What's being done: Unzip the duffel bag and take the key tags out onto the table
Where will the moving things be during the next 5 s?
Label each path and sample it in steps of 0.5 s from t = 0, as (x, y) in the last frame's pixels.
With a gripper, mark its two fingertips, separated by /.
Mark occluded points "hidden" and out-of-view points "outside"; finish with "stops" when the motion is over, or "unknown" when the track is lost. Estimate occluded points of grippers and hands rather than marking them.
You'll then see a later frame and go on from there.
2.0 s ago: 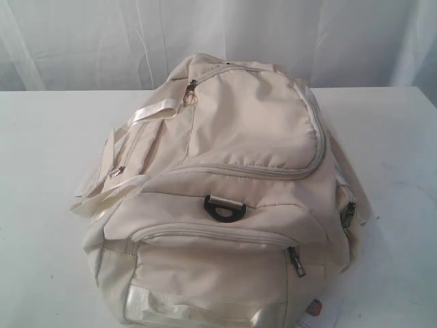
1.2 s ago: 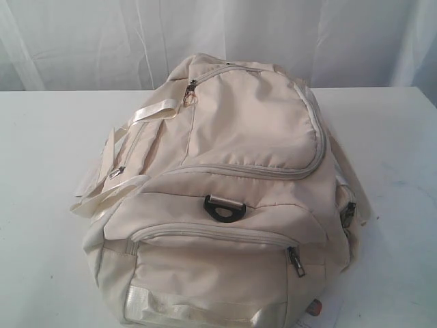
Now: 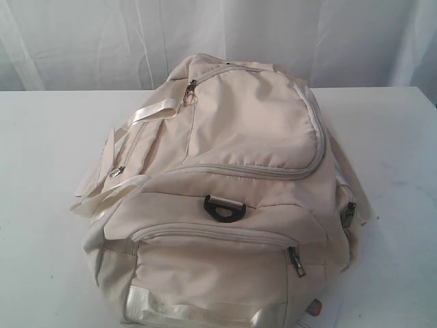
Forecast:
cream duffel bag: (220, 197) (220, 197) (220, 197) (208, 200) (194, 204) stops
robot's left gripper: outside (182, 185)/(184, 187) (195, 211)/(206, 271) (151, 254)/(151, 262) (85, 272)/(83, 282) (96, 255)/(96, 301) (30, 74)/(33, 77) (107, 144)/(109, 144) (108, 144)/(110, 145) (112, 138)/(114, 139) (162, 140)/(164, 141)
robot's right gripper: outside outside outside outside (386, 105)/(386, 105) (261, 38)/(261, 38) (258, 53)/(258, 53) (177, 95)/(177, 94) (182, 119)/(181, 92) (189, 118)/(190, 95) (215, 67)/(217, 64)

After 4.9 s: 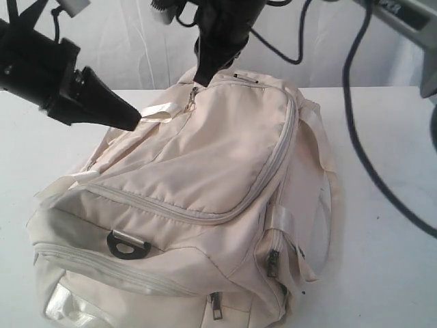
cream duffel bag: (191, 204) (191, 204) (184, 203) (169, 202) (158, 201) stops
robot's left gripper: (143, 127)/(144, 128) (202, 180)/(225, 208) (194, 241)/(209, 263) (105, 232)/(108, 241) (88, 242)/(92, 256) (92, 96)/(120, 141) (121, 98)/(148, 107) (158, 98)/(175, 87) (167, 112)/(181, 96) (175, 123)/(188, 103) (171, 115)/(184, 96)
robot's right gripper: (205, 75)/(210, 65) (259, 18)/(259, 18) (276, 34)/(276, 34) (278, 33)/(278, 33) (278, 33)/(278, 33) (276, 38)/(276, 38) (270, 59)/(270, 59) stops

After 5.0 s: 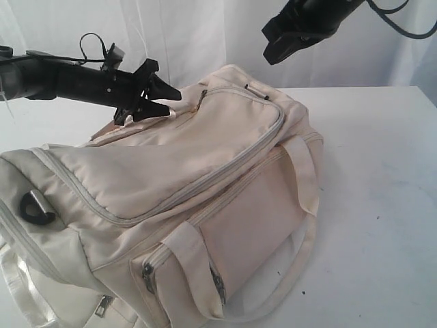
cream duffel bag: (157, 202) (157, 202) (159, 200) (163, 199) (163, 197) stops
robot's left gripper: (171, 115)/(184, 96) (185, 108)/(188, 103) (186, 70)/(187, 69) (181, 66)/(182, 65) (179, 65)/(180, 64) (181, 64)/(182, 63) (181, 63)/(182, 62) (181, 64)/(182, 63) (182, 60)/(183, 59) (178, 61)/(179, 60) (178, 61)/(180, 60)
robot's right gripper: (268, 59)/(268, 59) (268, 60)/(268, 60) (257, 63)/(257, 63) (203, 92)/(201, 69) (188, 86)/(187, 60) (187, 86)/(188, 60) (180, 87)/(184, 63) (190, 90)/(194, 73) (197, 68)/(205, 51) (202, 42)/(209, 32) (201, 72)/(217, 47)

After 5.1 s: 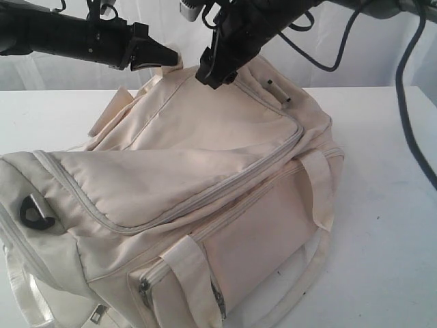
robot's left gripper: (179, 62)/(180, 61) (179, 64)/(180, 63) (179, 64)/(180, 63) (178, 63)/(180, 62) (176, 62)/(177, 61) (175, 63)/(176, 62) (171, 68)/(173, 67) (168, 68)/(169, 67) (159, 81)/(161, 80) (159, 81)/(161, 81) (153, 71)/(155, 71)
robot's right gripper: (200, 82)/(218, 54) (206, 87)/(222, 65) (207, 83)/(218, 68) (210, 81)/(220, 66) (223, 100)/(232, 86) (243, 119)/(252, 105) (250, 112)/(260, 98) (282, 115)/(294, 101) (299, 131)/(313, 117) (310, 157)/(325, 143) (318, 154)/(333, 139)

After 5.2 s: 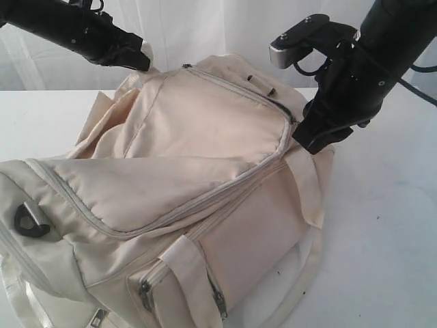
robot's left gripper: (147, 66)/(150, 65) (161, 52)/(171, 62) (259, 69)/(259, 110) (253, 88)/(254, 92) (232, 82)/(233, 86) (232, 75)/(233, 79) (230, 74)/(231, 78) (230, 73)/(232, 77) (230, 75)/(231, 79) (225, 58)/(235, 86) (193, 54)/(210, 80)
robot's right gripper: (309, 151)/(324, 137) (304, 155)/(320, 142) (304, 159)/(320, 147) (299, 159)/(315, 147) (271, 173)/(288, 165) (229, 189)/(243, 183) (167, 249)/(183, 232) (106, 292)/(125, 267) (62, 325)/(84, 297) outside/(84, 307) (133, 317)/(165, 251)

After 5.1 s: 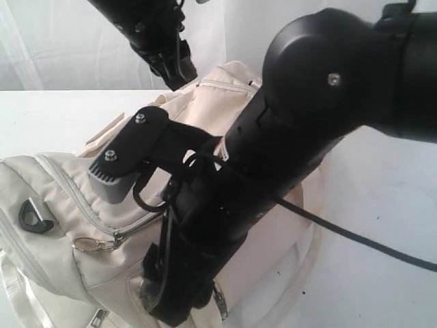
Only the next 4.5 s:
robot's left gripper: (180, 60)/(193, 79) (127, 37)/(129, 38) (81, 182)/(82, 184) (77, 243)/(78, 245) (70, 230)/(78, 259) (88, 229)/(99, 265) (108, 229)/(124, 254) (106, 224)/(121, 248) (113, 223)/(118, 231) (107, 200)/(109, 204)
robot's right gripper: (147, 298)/(178, 233) (190, 214)/(215, 172) (180, 202)/(204, 159) (169, 199)/(178, 152) (171, 203)/(173, 146) (174, 221)/(172, 167) (171, 207)/(170, 189) (183, 167)/(183, 165) (187, 165)/(187, 163) (188, 163)/(188, 161)

